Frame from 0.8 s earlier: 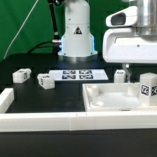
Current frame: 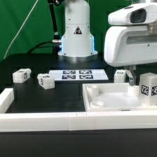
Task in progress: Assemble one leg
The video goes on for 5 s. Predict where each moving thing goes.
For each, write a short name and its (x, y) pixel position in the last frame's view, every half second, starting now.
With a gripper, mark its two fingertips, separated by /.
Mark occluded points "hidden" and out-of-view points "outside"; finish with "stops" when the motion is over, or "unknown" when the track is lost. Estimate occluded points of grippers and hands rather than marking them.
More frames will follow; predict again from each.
white table leg with tags: (149, 90) (148, 90) (150, 90) (150, 90) (150, 90) (150, 90) (150, 90) (150, 90) (150, 90) (150, 90) (145, 90)
white square tabletop: (121, 99) (120, 98) (121, 99) (121, 99) (121, 99) (121, 99) (121, 99) (121, 99) (121, 99) (121, 99) (118, 98)
gripper: (137, 84)/outside (144, 83)/(156, 82) (144, 83)/outside (144, 82)/(155, 84) (145, 81)/(155, 84) (139, 80)/outside (137, 81)/outside (137, 83)/outside (141, 83)/outside (144, 83)/outside (140, 83)/(154, 84)

